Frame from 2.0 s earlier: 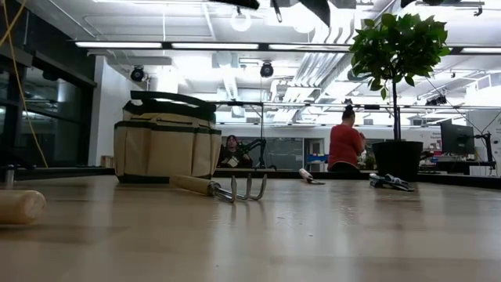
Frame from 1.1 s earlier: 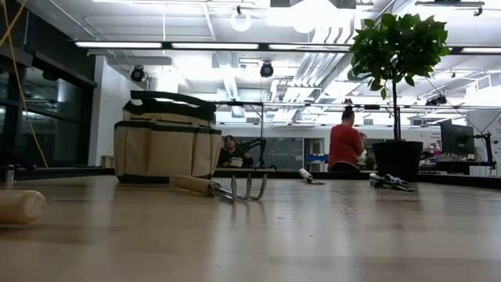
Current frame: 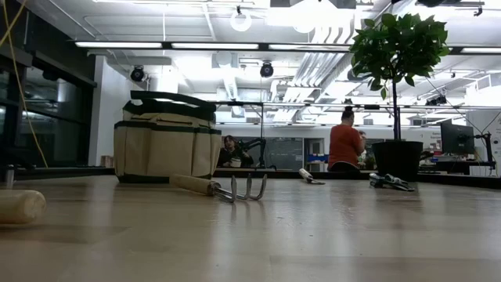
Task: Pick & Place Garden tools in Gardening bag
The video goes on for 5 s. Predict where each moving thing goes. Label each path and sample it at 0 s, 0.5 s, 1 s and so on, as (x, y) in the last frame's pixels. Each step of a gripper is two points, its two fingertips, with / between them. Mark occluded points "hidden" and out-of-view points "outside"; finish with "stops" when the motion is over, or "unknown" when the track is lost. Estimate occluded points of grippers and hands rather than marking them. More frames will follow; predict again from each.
dark pruning shears: hidden (320, 0) (306, 1) (287, 3) (278, 5) (274, 7) (272, 7) (272, 7) (276, 18) (269, 45) (254, 81)
robot's left gripper: outside outside outside outside outside outside outside outside outside (205, 2)/outside (170, 25)/(184, 24)
robot's right gripper: outside outside outside outside outside outside outside outside outside (267, 23)/(271, 26) (251, 58)/(255, 60)

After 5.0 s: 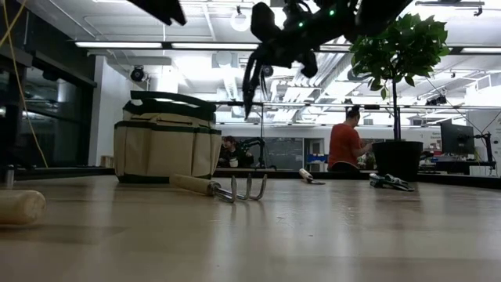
dark pruning shears: (254, 81) (249, 88) (244, 92) (241, 89) (239, 89) (236, 91) (232, 96) (228, 100) (226, 105) (225, 109) (224, 113)
robot's left gripper: (170, 25)/(184, 24) (131, 21)/(145, 22) (114, 55)/(118, 39) (111, 61)/(106, 39) (108, 80)/(109, 65) (107, 81)/(103, 63) (101, 80)/(87, 58) (99, 79)/(82, 56) stops
robot's right gripper: (251, 58)/(255, 60) (248, 60)/(252, 63) (243, 69)/(246, 72) (243, 65)/(246, 68) (243, 65)/(246, 68) (239, 73)/(242, 76) (236, 72)/(239, 75) (234, 75)/(237, 78) (224, 81)/(227, 84) (225, 86)/(229, 88) (224, 92)/(228, 95)

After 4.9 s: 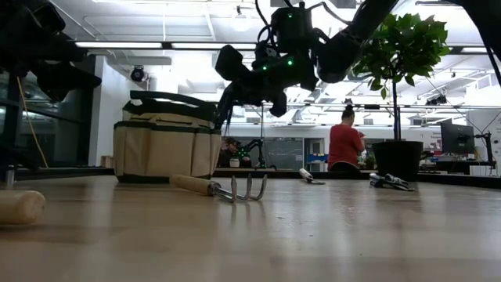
tan and green gardening bag: (167, 141) (165, 141) (165, 141) (168, 140) (161, 140) (171, 140) (186, 141) (189, 141) (185, 141) (179, 141) (173, 140)
dark pruning shears: (224, 113) (223, 114) (224, 115) (228, 114) (222, 110) (228, 114) (235, 120) (237, 123) (233, 124) (228, 125) (223, 128)
robot's right gripper: (225, 92)/(228, 95) (225, 96)/(229, 99) (228, 98)/(231, 101) (231, 102)/(235, 105) (224, 94)/(228, 97) (229, 101)/(233, 103) (233, 99)/(237, 100) (234, 104)/(239, 105) (233, 104)/(237, 106) (223, 101)/(228, 104) (218, 98)/(226, 103)

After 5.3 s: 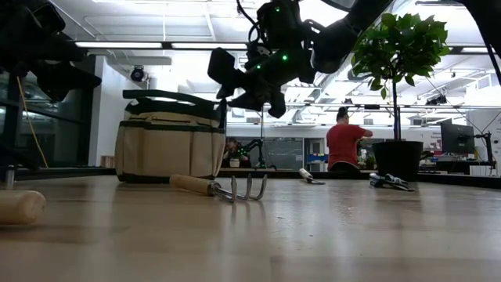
robot's right gripper: (217, 97)/(228, 104) (218, 88)/(232, 96) (226, 81)/(230, 83) (226, 91)/(226, 91) (221, 97)/(221, 97) (224, 79)/(224, 79) (302, 84)/(302, 84) (368, 120)/(373, 120) (392, 161)/(408, 158) (390, 179)/(406, 178) (396, 188)/(412, 187)

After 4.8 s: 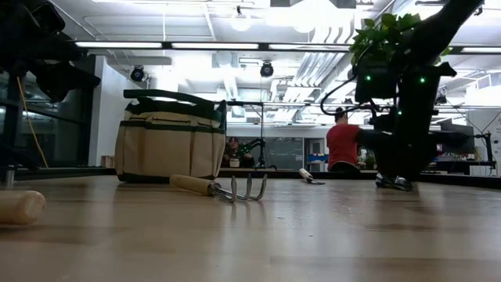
green-handled garden snips with strap: (394, 183) (400, 183) (398, 181) (364, 168) (326, 143) (298, 90) (290, 52) (286, 43) (283, 37) stops
robot's left gripper: (98, 79)/(80, 55) (98, 79)/(80, 55) (98, 79)/(80, 55) (98, 79)/(80, 55) (100, 73)/(84, 46) (110, 58)/(103, 29) (119, 12)/outside (169, 7)/outside outside (268, 12)/outside (270, 8)/outside
robot's right gripper: (394, 184)/(410, 183) (398, 188)/(409, 188) (395, 187)/(398, 187) (349, 169)/(351, 170) (313, 138)/(315, 139) (284, 82)/(285, 84) (278, 40)/(278, 43) (271, 22)/(271, 25) stops

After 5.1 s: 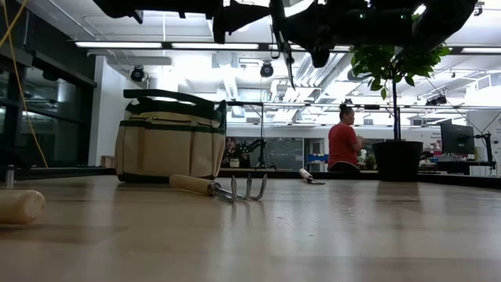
dark pruning shears: (220, 131) (220, 131) (220, 131) (220, 131) (220, 131) (220, 131) (211, 129) (205, 128) stops
green-handled garden snips with strap: (281, 36) (279, 39) (275, 49) (275, 48) (274, 50) (252, 51) (202, 45) (165, 38) (129, 58) (121, 68) (135, 85)
robot's left gripper: (270, 8)/outside (270, 9)/outside (273, 14)/outside (275, 7)/(276, 2) (275, 9)/(276, 5) (262, 27)/(263, 24) (212, 21)/(213, 18) (177, 6)/(177, 4) (143, 28)/(146, 27) (129, 51)/(132, 51) (153, 66)/(155, 67)
robot's right gripper: (271, 25)/(272, 27) (270, 35)/(270, 37) (267, 40)/(267, 42) (267, 39)/(267, 41) (266, 38)/(267, 43) (266, 38)/(269, 53) (267, 45)/(269, 60) (267, 51)/(269, 66) (268, 54)/(270, 69) stops

